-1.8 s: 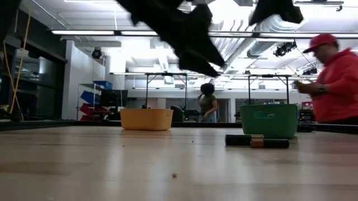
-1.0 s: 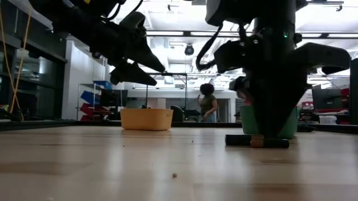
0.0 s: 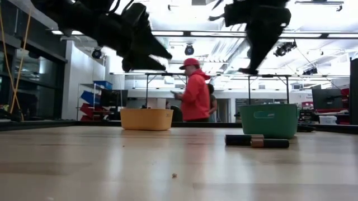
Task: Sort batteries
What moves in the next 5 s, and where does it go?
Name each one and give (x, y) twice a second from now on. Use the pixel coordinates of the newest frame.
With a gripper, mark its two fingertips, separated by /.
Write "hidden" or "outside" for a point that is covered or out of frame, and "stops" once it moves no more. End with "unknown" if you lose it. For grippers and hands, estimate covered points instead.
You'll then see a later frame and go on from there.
black and copper battery: (244, 140) (244, 140) (244, 140) (248, 139) (256, 138) (266, 137) (273, 136) (279, 136) (285, 135) (289, 135) (291, 135)
robot's left gripper: (166, 70)/(172, 59) (195, 55)/(200, 45) (235, 101)/(239, 96) (231, 145)/(237, 145) (221, 122)/(221, 122) (199, 109)/(199, 109) (192, 113)/(192, 113) stops
robot's right gripper: (251, 75)/(251, 75) (261, 84)/(262, 85) (265, 60)/(268, 62) (266, 57)/(268, 59) (264, 57)/(267, 59) (249, 54)/(253, 64) (261, 133)/(271, 134) (275, 122)/(283, 121) (274, 111)/(279, 108) (277, 118)/(276, 114) (286, 143)/(283, 138)

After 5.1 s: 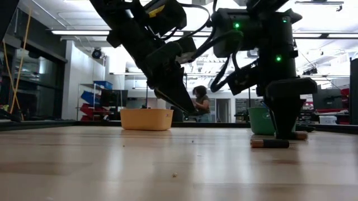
black and copper battery: (291, 135) (285, 91) hidden hidden hidden hidden hidden hidden hidden hidden hidden
black and copper battery: (270, 143) (270, 143) (270, 143) (270, 143) (269, 143) (267, 141) (270, 118) (277, 86) hidden hidden hidden
robot's left gripper: (192, 113)/(193, 112) (193, 92)/(194, 91) (193, 87)/(194, 85) (179, 80)/(179, 78) (156, 52)/(157, 49) (140, 73)/(141, 63) (141, 39)/(142, 29) (140, 63)/(145, 57) (147, 90)/(151, 87) (158, 103)/(158, 103) (154, 106)/(154, 106)
robot's right gripper: (286, 144)/(284, 142) (276, 94)/(276, 94) (265, 76)/(269, 75) (254, 54)/(257, 63) (300, 111)/(282, 114) (285, 149)/(271, 144) (263, 100)/(263, 100) (282, 94)/(283, 94) (267, 94)/(276, 96) (267, 94)/(276, 96) (263, 93)/(273, 96)

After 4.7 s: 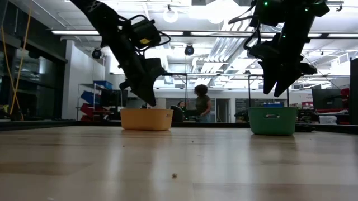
green plastic bin: (272, 121) (272, 121) (272, 121) (272, 121) (272, 121) (272, 121) (270, 121) (258, 121) (247, 121) (242, 121) (237, 121)
orange plastic bin: (147, 119) (147, 119) (146, 118) (138, 117) (132, 119) stops
robot's left gripper: (155, 106)/(155, 106) (155, 107)/(155, 107) (156, 115)/(156, 115) (127, 118)/(127, 118) (117, 95)/(117, 95) (119, 56)/(119, 56) (95, 82)/(95, 82) (81, 107)/(81, 107) (104, 115)/(104, 115) (94, 119)/(94, 119) (110, 116)/(110, 116)
robot's right gripper: (267, 94)/(276, 96) (262, 92)/(272, 95) (262, 92)/(271, 95) (260, 91)/(269, 95) (257, 90)/(266, 94) (291, 96)/(299, 97) (295, 99)/(295, 99) (288, 116)/(288, 116) (248, 111)/(248, 111) (274, 110)/(274, 110) (272, 119)/(272, 119)

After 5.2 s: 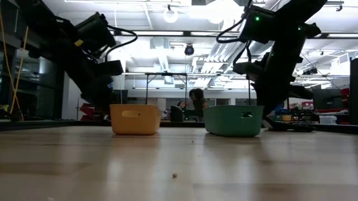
orange plastic bin: (135, 119) (147, 120) (159, 120) (166, 120) (169, 120) (182, 119) (174, 120) (174, 120) (182, 120) (185, 120) (185, 120)
robot's left gripper: (118, 118)/(118, 118) (134, 117)/(134, 117) (146, 116)/(146, 116) (126, 116)/(126, 116) (136, 132)/(136, 132) (159, 128)/(159, 128) (165, 122)/(165, 122) (144, 110)/(144, 110) (158, 123)/(158, 123) (161, 127)/(161, 127) (159, 128)/(159, 128)
robot's right gripper: (261, 119)/(261, 119) (248, 114)/(248, 114) (238, 109)/(238, 109) (264, 117)/(264, 117) (264, 130)/(264, 130) (256, 130)/(256, 130) (256, 127)/(256, 127) (265, 120)/(265, 120) (246, 114)/(246, 114) (245, 105)/(245, 105) (254, 118)/(254, 118)

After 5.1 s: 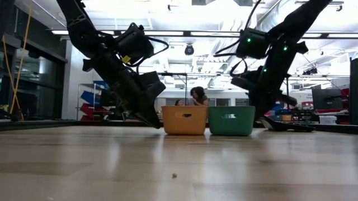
robot's left gripper: (160, 128)/(160, 128) (161, 127)/(161, 127) (156, 94)/(156, 94) (125, 48)/(125, 48) (116, 59)/(116, 59) (116, 59)/(116, 59) (105, 45)/(105, 45) (91, 24)/(91, 24) (95, 37)/(95, 37) (95, 38)/(95, 38) (94, 47)/(94, 47)
robot's right gripper: (252, 122)/(252, 122) (240, 122)/(240, 122) (258, 105)/(258, 105) (255, 64)/(255, 64) (259, 43)/(259, 43) (248, 29)/(248, 29) (257, 50)/(257, 50) (262, 63)/(262, 63) (264, 63)/(264, 63) (270, 95)/(270, 95) (276, 92)/(276, 92)

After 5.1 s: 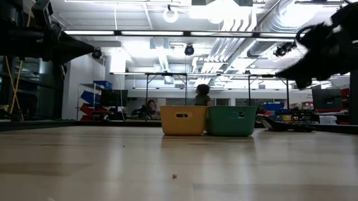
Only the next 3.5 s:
robot's right gripper: (276, 80)/(276, 80) (279, 45)/(279, 45) (279, 47)/(279, 47) (279, 52)/(279, 52) stops

